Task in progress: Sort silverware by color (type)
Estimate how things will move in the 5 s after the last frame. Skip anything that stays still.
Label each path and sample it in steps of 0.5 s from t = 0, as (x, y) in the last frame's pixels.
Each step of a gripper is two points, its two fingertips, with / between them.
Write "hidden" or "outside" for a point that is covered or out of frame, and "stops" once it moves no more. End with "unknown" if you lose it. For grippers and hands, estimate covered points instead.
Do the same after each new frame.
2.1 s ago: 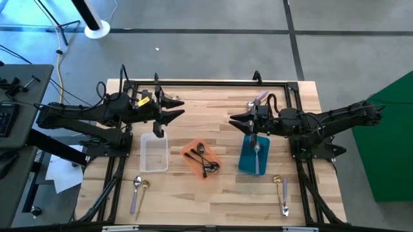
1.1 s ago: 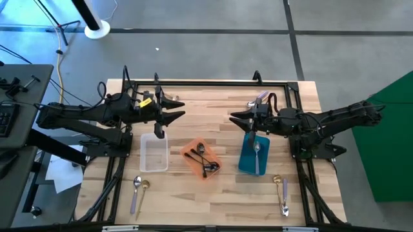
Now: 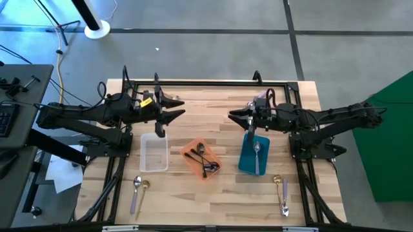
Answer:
robot's right gripper: (229, 115)/(229, 112) (241, 97)/(244, 96) (255, 94)/(260, 96) (252, 100)/(256, 102) (252, 100)/(256, 102) (254, 101)/(256, 102) (256, 101)/(256, 101) (255, 102)/(255, 102) (254, 99)/(254, 99) (253, 99)/(253, 99) (253, 103)/(253, 103)

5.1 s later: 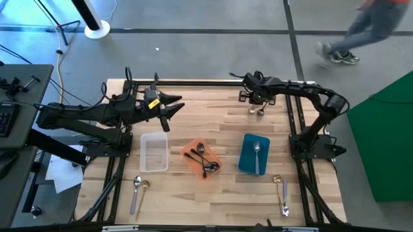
silver spoon with purple handle: (256, 92) (241, 94) (227, 96) (228, 101) (233, 108) (234, 112) (232, 113) (232, 114) (234, 128) (250, 146) (260, 153)
robot's left gripper: (182, 97)/(185, 103) (181, 98)/(183, 104) (173, 106)/(173, 113) (185, 110)/(184, 117) (189, 111)/(188, 117) (189, 109)/(189, 115) stops
robot's right gripper: (253, 102)/(253, 102) (244, 91)/(244, 91) (223, 95)/(223, 95) (224, 119)/(224, 119) (233, 115)/(233, 115) (231, 117)/(231, 117) (231, 117)/(231, 117) (231, 117)/(231, 117) (231, 127)/(231, 127) (250, 152)/(250, 152) (262, 155)/(262, 155)

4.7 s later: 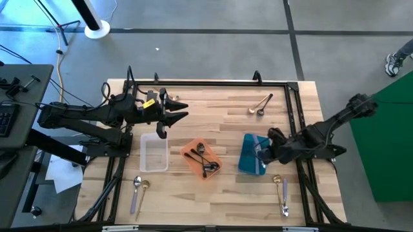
silver spoon with purple handle: (259, 152) (259, 154) (255, 155) (252, 155) stops
robot's right gripper: (261, 153)/(261, 153) (260, 159)/(260, 159) (256, 157)/(256, 157) (255, 159)/(255, 159) (253, 159)/(253, 159) stops

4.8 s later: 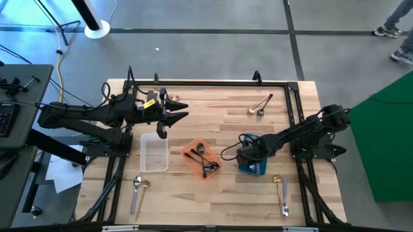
robot's right gripper: (250, 160)/(252, 160) (250, 160)/(252, 160) (248, 161)/(254, 159) (248, 161)/(254, 159) (248, 159)/(253, 157) (248, 142)/(253, 140) (244, 118)/(247, 112) (239, 119)/(240, 112) stops

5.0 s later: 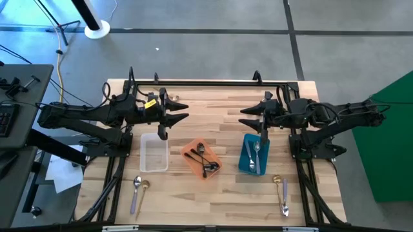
robot's left gripper: (189, 107)/(189, 114) (189, 107)/(189, 114) (189, 107)/(189, 114) (189, 106)/(189, 113) (181, 144)/(180, 149) (147, 178)/(151, 181) (136, 191)/(141, 195) (134, 190)/(136, 195) stops

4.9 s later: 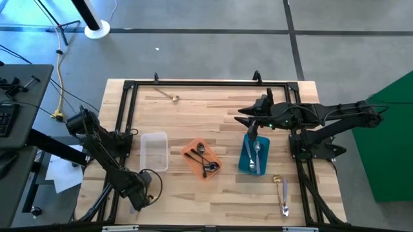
silver spoon with purple handle: (136, 194) (139, 196) hidden (147, 191) (147, 191) (147, 191) (147, 190) (145, 190) (145, 189) (145, 185) (155, 185)
gold spoon: (142, 198) (143, 198) (148, 199) (152, 200) stops
robot's left gripper: (133, 191)/(135, 194) (137, 195)/(139, 197) (144, 190)/(146, 193) (149, 186)/(150, 188) (148, 184)/(150, 187) (147, 184)/(150, 188) (147, 184)/(150, 189) (149, 185)/(149, 185) (149, 184)/(149, 184) (148, 181)/(148, 181) (150, 190)/(150, 190)

